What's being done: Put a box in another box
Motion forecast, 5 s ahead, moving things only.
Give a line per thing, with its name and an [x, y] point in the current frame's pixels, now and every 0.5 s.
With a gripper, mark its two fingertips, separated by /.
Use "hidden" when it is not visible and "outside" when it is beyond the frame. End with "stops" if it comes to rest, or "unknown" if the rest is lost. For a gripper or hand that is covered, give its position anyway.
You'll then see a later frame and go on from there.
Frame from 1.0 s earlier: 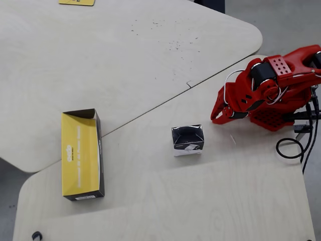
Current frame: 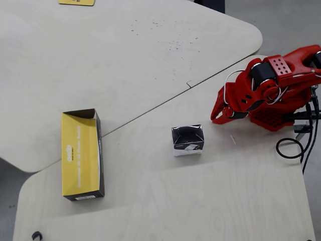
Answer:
small black and white box: [188, 140] [188, 140] [188, 140] [188, 140] [188, 140] [188, 140] [188, 140] [188, 140] [188, 140] [187, 139] [184, 133]
gripper: [213, 121]/[213, 121] [213, 121]/[213, 121] [213, 121]/[213, 121] [213, 121]/[213, 121] [204, 100]/[205, 104] [184, 49]/[174, 57] [164, 51]/[146, 57] [179, 108]/[179, 138] [179, 122]/[188, 153] [182, 122]/[189, 151] [180, 126]/[183, 142]

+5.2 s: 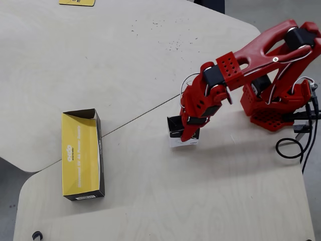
small black and white box: [183, 131] [143, 112] [117, 125] [91, 138] [82, 142] [85, 153] [87, 155] stops
gripper: [180, 125]/[182, 139] [139, 106]/[136, 119] [103, 109]/[92, 115] [95, 135]/[82, 139] [86, 142]/[74, 146] [90, 138]/[71, 145] [100, 121]/[80, 135] [158, 105]/[156, 118] [192, 114]/[192, 114] [209, 115]/[209, 115] [208, 114]/[208, 114]

